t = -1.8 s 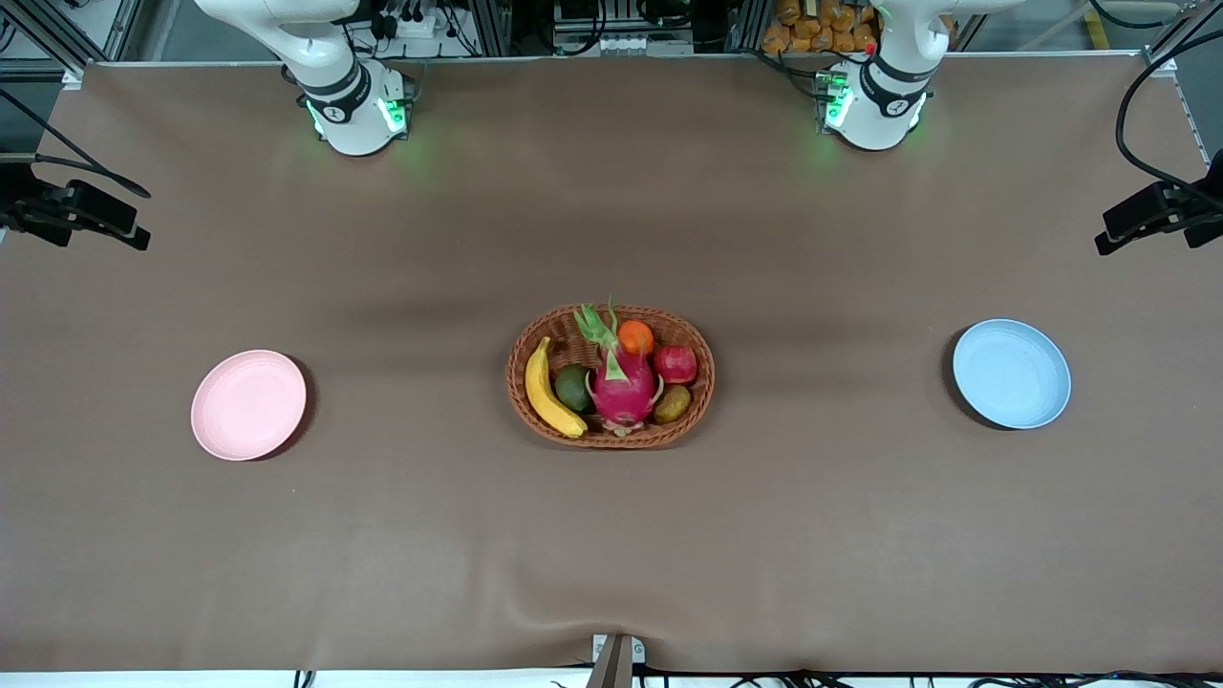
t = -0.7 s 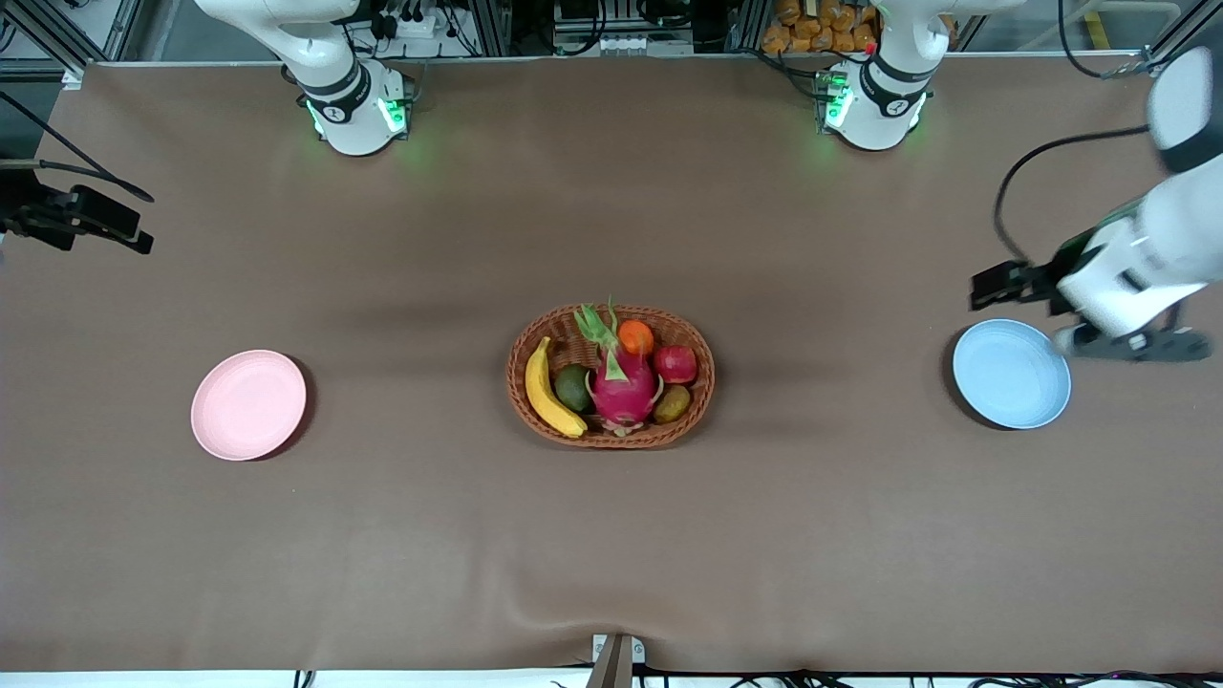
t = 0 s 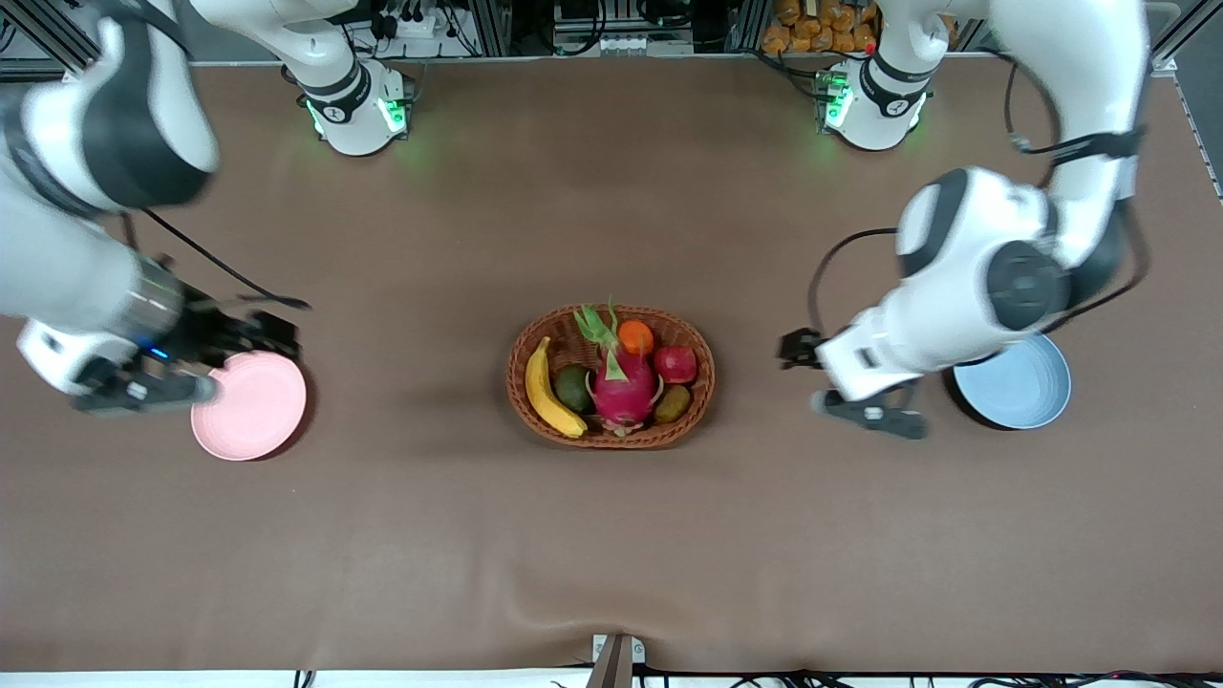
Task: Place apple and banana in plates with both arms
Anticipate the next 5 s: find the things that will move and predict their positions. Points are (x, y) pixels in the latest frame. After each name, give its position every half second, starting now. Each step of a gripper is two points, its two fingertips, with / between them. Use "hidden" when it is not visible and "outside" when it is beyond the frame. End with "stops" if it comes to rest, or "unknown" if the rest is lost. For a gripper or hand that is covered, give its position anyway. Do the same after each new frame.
red apple: (675, 363) (675, 363) (675, 363) (675, 363) (675, 363) hidden hidden hidden (822, 359) (931, 358) (990, 354)
robot's left gripper: (784, 364)/(844, 383) (703, 366)/(755, 389) (673, 348)/(721, 373) (656, 339)/(702, 364) (655, 346)/(699, 372) (651, 349)/(691, 374) (658, 348)/(693, 369) (702, 332)/(743, 353) (811, 353)/(850, 368) (947, 357)/(970, 365) (996, 360)/(1003, 359)
robot's right gripper: (232, 364)/(299, 356) (363, 449)/(425, 435) (332, 495)/(393, 487) (318, 521)/(378, 516) (380, 531)/(437, 524) (398, 534)/(453, 528) (444, 525)/(501, 514) (486, 485)/(541, 470) (541, 448)/(594, 428) (534, 445)/(586, 426) (534, 439)/(586, 424)

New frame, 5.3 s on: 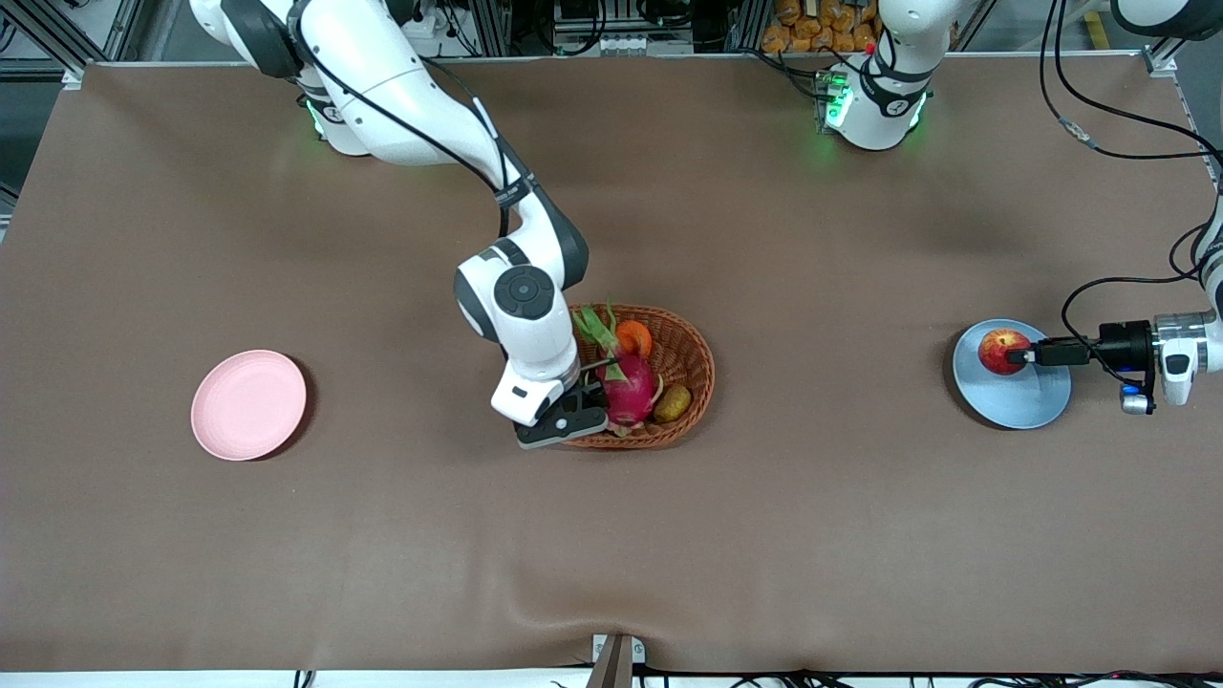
yellow banana: hidden hidden hidden hidden (403, 392) (323, 399) (222, 409) (241, 414) (254, 417) stops
robot's left gripper: (1009, 357)/(1013, 350) (1006, 353)/(1009, 339) (1013, 354)/(1018, 340) (1012, 357)/(1017, 343) (1025, 361)/(1034, 345) (1057, 358)/(1077, 348) (1080, 357)/(1124, 357) (1066, 361)/(1123, 360) (1076, 346)/(1144, 347) (1111, 321)/(1194, 322) (1132, 273)/(1219, 270)
robot's right gripper: (541, 433)/(591, 419) (554, 430)/(578, 424) (553, 431)/(576, 426) (533, 420)/(557, 413) (421, 440)/(448, 432) (275, 443)/(303, 437) (197, 463)/(224, 457) (214, 468)/(252, 459) (169, 420)/(233, 406) (107, 317)/(175, 312) (73, 260)/(143, 262)

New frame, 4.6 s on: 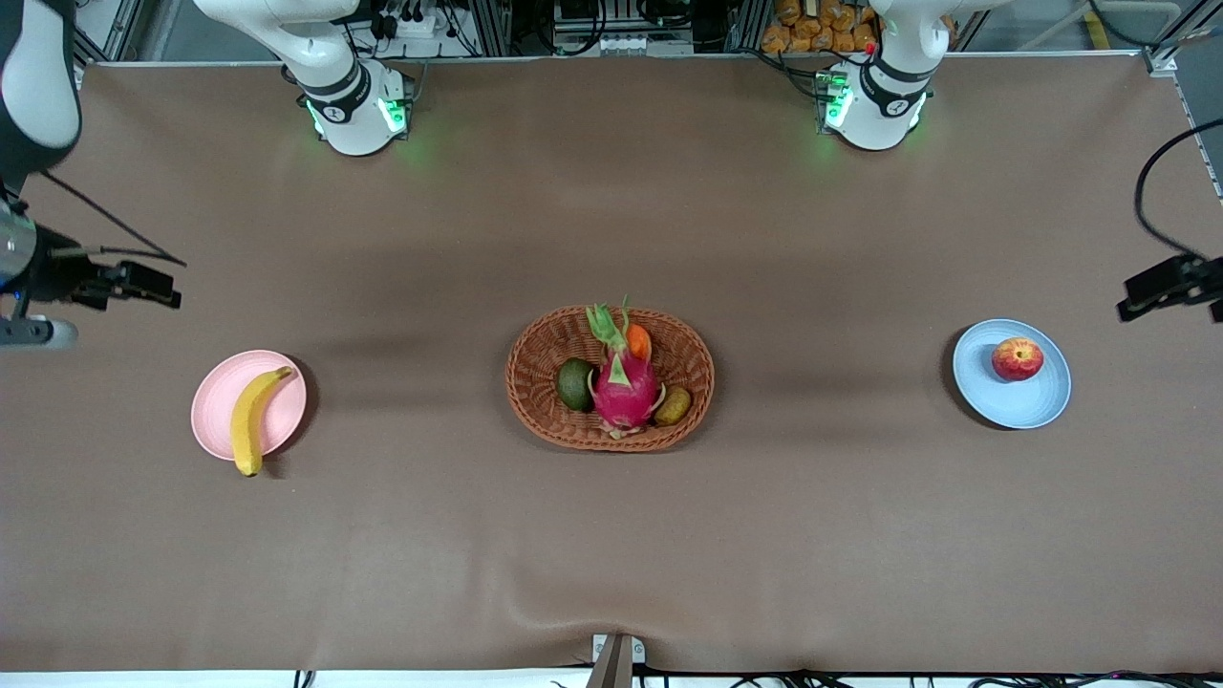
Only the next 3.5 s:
robot's left gripper: (1122, 316)/(1206, 316) (1132, 271)/(1219, 267) (1159, 233)/outside (1141, 206)/outside (1124, 210)/(1206, 208) (1115, 213)/(1197, 208) (1111, 214)/(1193, 209) (1104, 217)/(1186, 214)
robot's right gripper: (108, 307)/(176, 304) (67, 257)/(138, 260) (27, 235)/(107, 234) (34, 233)/(113, 232) (44, 231)/(122, 230) stops

